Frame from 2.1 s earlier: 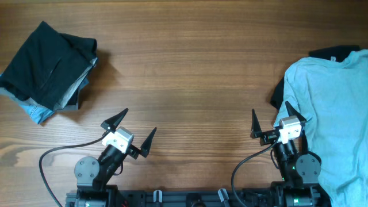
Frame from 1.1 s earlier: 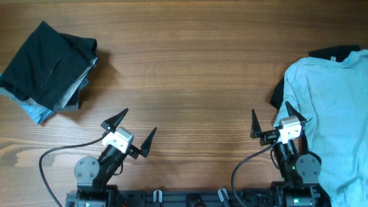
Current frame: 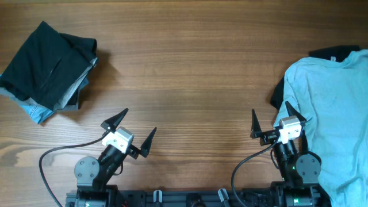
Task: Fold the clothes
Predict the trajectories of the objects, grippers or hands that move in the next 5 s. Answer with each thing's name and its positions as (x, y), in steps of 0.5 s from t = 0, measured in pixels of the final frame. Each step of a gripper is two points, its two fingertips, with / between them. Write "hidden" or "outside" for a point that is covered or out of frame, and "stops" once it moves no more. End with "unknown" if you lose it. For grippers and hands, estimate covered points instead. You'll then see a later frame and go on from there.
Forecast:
light blue t-shirt: (332, 120) (332, 120) (332, 120) (332, 120) (332, 120) (332, 120) (331, 121) (331, 122) (332, 123) (330, 119) (323, 108)
robot's left gripper: (128, 110)/(154, 127) (128, 110)/(154, 127) (128, 110)/(154, 127) (128, 110)/(154, 127) (131, 108)/(157, 131) (132, 73)/(156, 76) (132, 73)/(156, 76) (132, 76)/(156, 78) (133, 77)/(157, 79) (134, 77)/(156, 79) (130, 73)/(151, 76)
robot's right gripper: (253, 110)/(285, 103) (253, 110)/(285, 103) (253, 110)/(285, 103) (253, 110)/(285, 103) (252, 109)/(276, 103) (279, 61)/(299, 72) (287, 64)/(298, 74) (293, 67)/(293, 67) (303, 77)/(303, 77) (307, 75)/(307, 75) (298, 55)/(299, 56)

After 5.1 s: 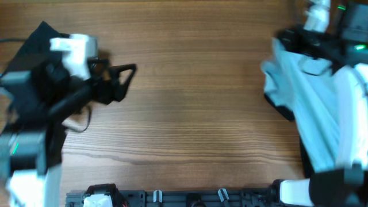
light blue t-shirt: (322, 106) (249, 127) (235, 130) (235, 129) (188, 109) (176, 103) (176, 103) (180, 102) (184, 102) (185, 102) (191, 92)
black garment: (332, 118) (330, 118) (330, 118) (330, 118) (330, 118) (333, 119) (339, 120) stops
robot's left gripper: (113, 63)/(138, 68) (68, 76)/(106, 80) (159, 71)/(179, 76) (181, 91)/(181, 91) (103, 63)/(111, 60) (125, 49)/(146, 48) (138, 59)/(160, 61) stops
robot's right gripper: (276, 35)/(277, 35) (157, 90)/(176, 83) (254, 37)/(274, 45) (254, 42)/(274, 50) (262, 57)/(277, 63) (280, 91)/(280, 91) (307, 62)/(316, 72) (229, 101)/(229, 101) (262, 27)/(269, 33) (246, 69)/(264, 68) (260, 21)/(260, 21)

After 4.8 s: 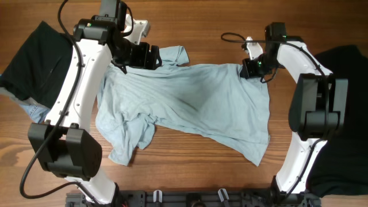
light blue t-shirt: (184, 102) (202, 78) (205, 74) (208, 75) (210, 78) (210, 78) (210, 79) (206, 86) stops
robot's left gripper: (137, 62)/(161, 64) (137, 64)/(161, 66) (102, 70)/(137, 74) (83, 89)/(119, 86) (84, 89)/(119, 86) (120, 124)/(137, 118) (138, 146)/(138, 146) (111, 137)/(112, 136) (103, 139)/(115, 126) (100, 111)/(109, 106) (120, 95)/(120, 95)
robot's right gripper: (241, 73)/(242, 73) (259, 18)/(280, 26) (262, 97)/(276, 104) (257, 101)/(271, 110) (286, 107)/(305, 118) (260, 81)/(279, 93) (260, 81)/(278, 93) (272, 130)/(277, 135) (280, 139)/(288, 146) (275, 113)/(290, 126) (274, 111)/(288, 124)

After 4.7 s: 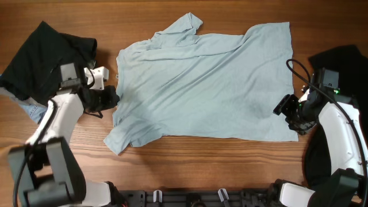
light blue t-shirt: (206, 86) (205, 86) (204, 86) (204, 86) (201, 87) (200, 87) (200, 87) (200, 86) (188, 82) (182, 83) (184, 90)
robot's left gripper: (119, 99)/(119, 99) (112, 88)/(112, 88) (102, 104)/(116, 98) (112, 102)/(112, 102) (101, 101)/(101, 101) (101, 101)/(101, 101) (102, 102)/(102, 102) (102, 102)/(102, 102) (48, 56)/(48, 56) outside (18, 49)/(18, 49)
robot's right gripper: (275, 112)/(289, 124) (274, 111)/(288, 124) (275, 107)/(289, 119) (276, 103)/(290, 116) (286, 100)/(301, 109) (282, 94)/(296, 100) (274, 95)/(289, 101) (280, 100)/(280, 101) (332, 51)/(332, 51) outside (359, 46)/(359, 46)

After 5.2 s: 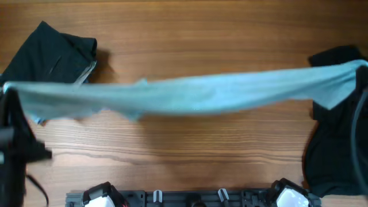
light blue t-shirt: (185, 93) (199, 92) (204, 93) (204, 94) (204, 94) (204, 94) (204, 94) (204, 88) (207, 77) (209, 69) (209, 69)
robot's left gripper: (11, 85)/(12, 85) (56, 23)/(56, 23) (120, 29)/(139, 27) (113, 87)/(126, 84) (110, 110)/(124, 105) (109, 121)/(126, 115) (119, 149)/(134, 140) (121, 138)/(121, 138) (114, 69)/(114, 69) (123, 40)/(123, 40) (116, 73)/(139, 64)
robot's right gripper: (362, 68)/(362, 68) (346, 57)/(346, 58) (290, 31)/(309, 43) (302, 57)/(325, 73) (280, 116)/(300, 132) (299, 128)/(301, 129) (299, 127)/(299, 127) (296, 126)/(296, 126) (318, 94)/(318, 94) (316, 87)/(316, 87) (294, 75)/(305, 91)

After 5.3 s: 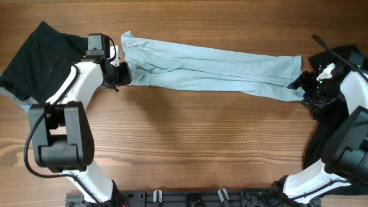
light blue t-shirt: (209, 69) (209, 69) (208, 77) (207, 86) (207, 88) (207, 88) (223, 86) (213, 85) (199, 85) (191, 84) (185, 84)
robot's left gripper: (123, 80)/(131, 78) (116, 79)/(124, 76) (124, 82)/(131, 80) (108, 89)/(112, 88) (100, 84)/(120, 77) (102, 84)/(120, 77) (103, 86)/(121, 79) (103, 88)/(122, 80) (103, 89)/(122, 81) (108, 88)/(129, 77) (109, 86)/(130, 76)
robot's right gripper: (288, 87)/(301, 101) (292, 92)/(305, 104) (298, 99)/(298, 99) (305, 115)/(313, 122) (296, 96)/(309, 106) (295, 94)/(307, 102) (299, 91)/(300, 91) (253, 63)/(254, 63) (231, 74)/(240, 75) (202, 95)/(206, 95) (235, 100)/(236, 101)

